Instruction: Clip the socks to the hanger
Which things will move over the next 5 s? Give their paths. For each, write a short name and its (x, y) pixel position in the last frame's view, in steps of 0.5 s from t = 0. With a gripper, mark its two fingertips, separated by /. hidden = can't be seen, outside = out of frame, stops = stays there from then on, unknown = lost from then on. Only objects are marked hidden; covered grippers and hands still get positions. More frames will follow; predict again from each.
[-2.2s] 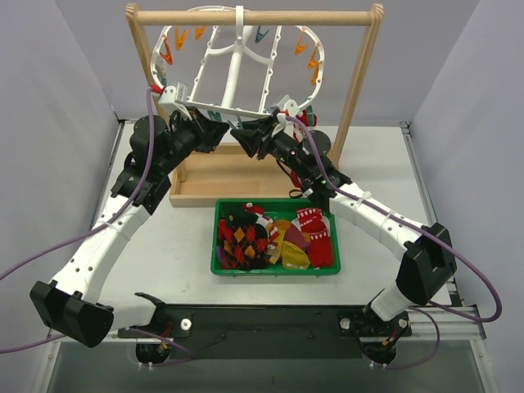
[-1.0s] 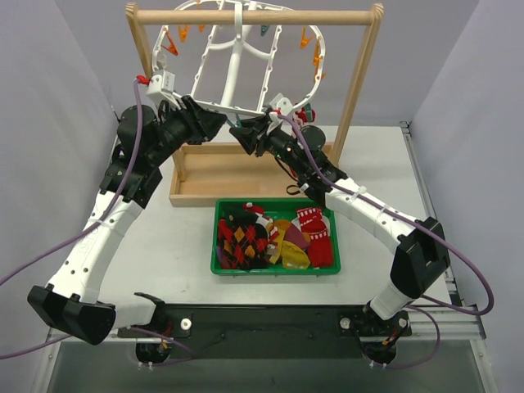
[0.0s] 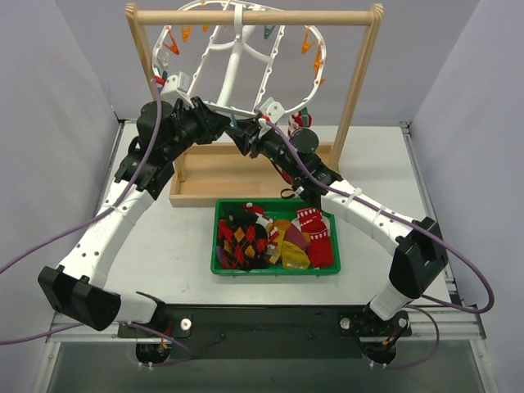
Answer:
white oval clip hanger: (239, 59) (239, 59) (238, 58) (237, 57) (235, 57) (235, 57) (234, 63) (235, 67) (238, 68) (240, 69) (244, 70)
robot's left gripper: (225, 120)/(229, 119) (226, 118)/(226, 118) (227, 118)/(227, 118) (227, 118)/(227, 118) (228, 116)/(228, 116) (229, 125)/(244, 128) (227, 121)/(245, 129) (223, 120)/(242, 128) (223, 114)/(243, 120) (223, 107)/(240, 110) (224, 106)/(238, 107)
robot's right gripper: (226, 129)/(230, 124) (228, 137)/(235, 127) (231, 135)/(238, 127) (229, 134)/(235, 126) (233, 128)/(234, 127) (234, 127)/(236, 125) (233, 125)/(235, 123) (231, 125)/(233, 123) (229, 125)/(231, 123) (230, 120)/(232, 118) (228, 118)/(231, 116)

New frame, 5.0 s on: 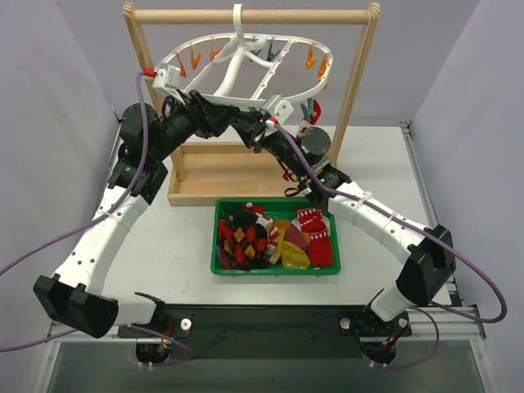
yellow sock: (293, 255) (293, 255) (293, 255) (293, 255) (293, 255) (291, 248) (287, 236) (281, 226) (267, 232) (252, 240) (250, 241)
robot's left gripper: (224, 106)/(238, 107) (227, 105)/(231, 105) (228, 105)/(232, 106) (227, 104)/(231, 105) (230, 111)/(234, 112) (233, 119)/(238, 120) stops
robot's right gripper: (228, 118)/(231, 116) (228, 118)/(230, 116) (230, 128)/(235, 122) (259, 174)/(270, 161) (276, 240)/(288, 229) (284, 243)/(293, 237) (288, 243)/(288, 243) (285, 218)/(285, 218) (256, 232)/(258, 229) (237, 215)/(243, 210) (259, 246)/(263, 236)

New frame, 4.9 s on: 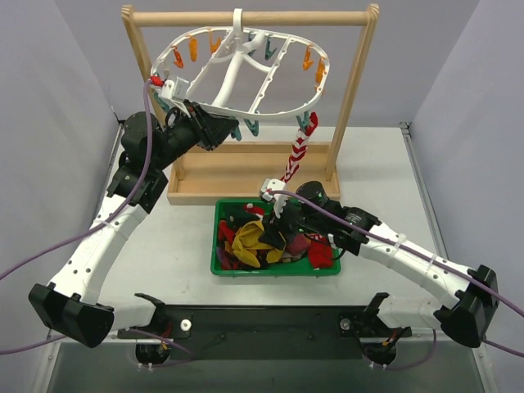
yellow sock: (251, 241) (248, 242) (248, 244) (255, 225) (256, 218) stops
robot's right gripper: (259, 238)/(263, 229) (252, 264)/(255, 255) (244, 252)/(244, 252) (258, 218)/(258, 218) (265, 214)/(272, 209) (268, 220)/(277, 208) (257, 243)/(261, 230) (252, 234)/(255, 225) (253, 231)/(257, 222) (253, 237)/(257, 225) (253, 227)/(253, 227)

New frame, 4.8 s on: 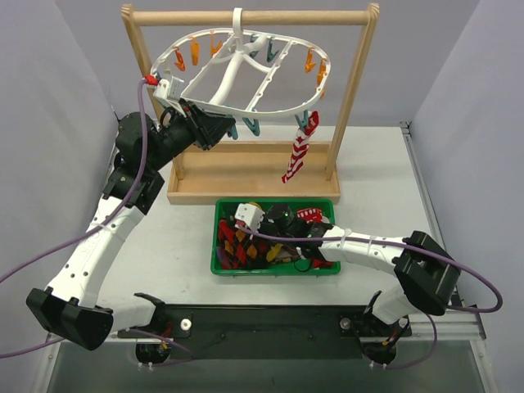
yellow sock: (257, 217) (253, 219) (256, 213) (253, 200) (248, 186) (241, 177) (242, 171) (246, 167) (243, 166) (241, 167) (234, 166)
robot's right gripper: (254, 232)/(255, 228) (253, 220)/(253, 220) (266, 202)/(266, 202) (248, 180)/(248, 180) (247, 169)/(247, 169) (241, 161)/(241, 161) (245, 154)/(245, 154) (244, 152)/(244, 152) (241, 150)/(241, 150) (236, 149)/(236, 149) (232, 146)/(232, 146)

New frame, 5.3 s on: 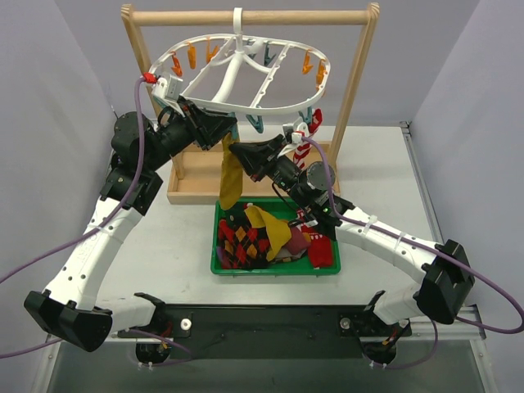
red and white striped sock: (303, 145) (303, 143) (309, 130) (315, 123) (317, 122) (316, 123) (316, 123) (316, 124) (313, 127) (307, 131) (314, 127)
yellow sock: (231, 170) (236, 172) (251, 171) (260, 172) (264, 172) (270, 170) (274, 170) (276, 170) (269, 160) (256, 144) (265, 167)
robot's left gripper: (231, 116)/(235, 118) (229, 116)/(238, 120) (214, 124)/(226, 130) (204, 129)/(214, 133) (205, 129)/(216, 132) (206, 126)/(209, 127) (207, 123)/(208, 123) (208, 117)/(209, 118) (208, 117)/(208, 117) (208, 114)/(208, 114) (216, 118)/(216, 118)
robot's right gripper: (231, 146)/(231, 146) (231, 145)/(231, 145) (247, 142)/(247, 142) (261, 141)/(261, 141) (263, 143)/(263, 143) (270, 142)/(270, 142) (277, 141)/(277, 141) (277, 143)/(277, 143) (278, 144)/(278, 144) (285, 152)/(298, 144) (229, 159)/(237, 148)

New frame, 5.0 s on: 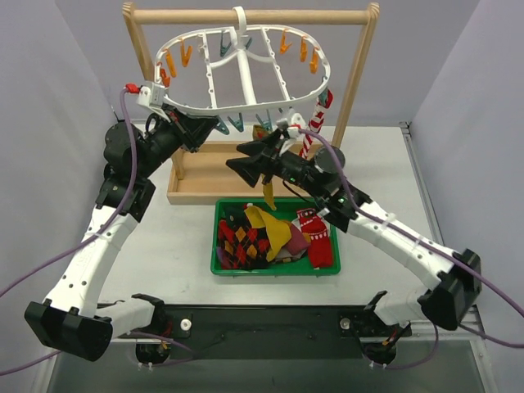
yellow sock: (265, 167) (265, 167) (264, 167) (261, 151) (262, 147) (265, 147) stops
robot's left gripper: (216, 118)/(216, 118) (220, 121)/(220, 121) (220, 121)/(220, 121) (208, 106)/(212, 108) (202, 99)/(211, 103) (189, 83)/(194, 84) (199, 96)/(202, 97) (206, 100)/(208, 101) stops
robot's right gripper: (229, 159)/(237, 148) (218, 150)/(228, 139) (221, 144)/(234, 132) (248, 138)/(263, 127) (230, 166)/(242, 154) (205, 152)/(222, 138) (210, 130)/(229, 118) (217, 123)/(232, 114) (218, 129)/(233, 120) (226, 137)/(237, 131) (217, 136)/(238, 121)

